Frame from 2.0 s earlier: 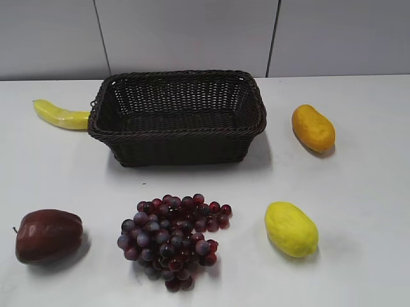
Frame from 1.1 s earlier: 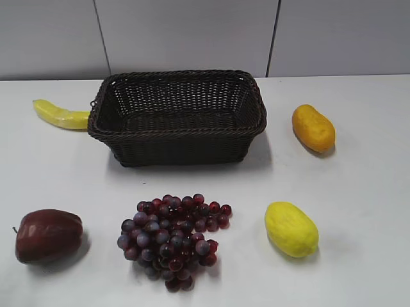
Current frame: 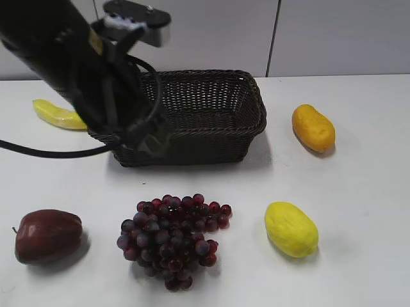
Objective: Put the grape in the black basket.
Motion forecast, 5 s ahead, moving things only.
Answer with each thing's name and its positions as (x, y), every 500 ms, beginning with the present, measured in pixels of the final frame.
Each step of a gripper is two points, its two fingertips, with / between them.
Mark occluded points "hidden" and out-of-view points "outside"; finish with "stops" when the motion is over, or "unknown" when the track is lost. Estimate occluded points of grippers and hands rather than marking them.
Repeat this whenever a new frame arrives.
bunch of purple grapes: (173, 239) (173, 239) (173, 239) (173, 239) (172, 239) (171, 239) (170, 239) (164, 235) (156, 167) (153, 102) (150, 38)
robot's left gripper: (138, 134)/(164, 156) (144, 181)/(168, 211) (165, 172)/(193, 200) (173, 181)/(202, 207) (173, 199)/(199, 223) (175, 206)/(195, 225) (180, 210)/(188, 218) (168, 185)/(174, 191) (158, 119)/(162, 123) outside outside

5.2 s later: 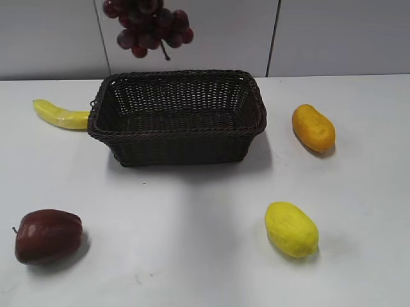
bunch of purple grapes: (149, 18) (162, 47) (186, 95) (185, 111) stops
robot's left gripper: outside outside (181, 50)/(187, 57) (142, 57)/(167, 84) (16, 37)/(53, 56) outside outside outside stops

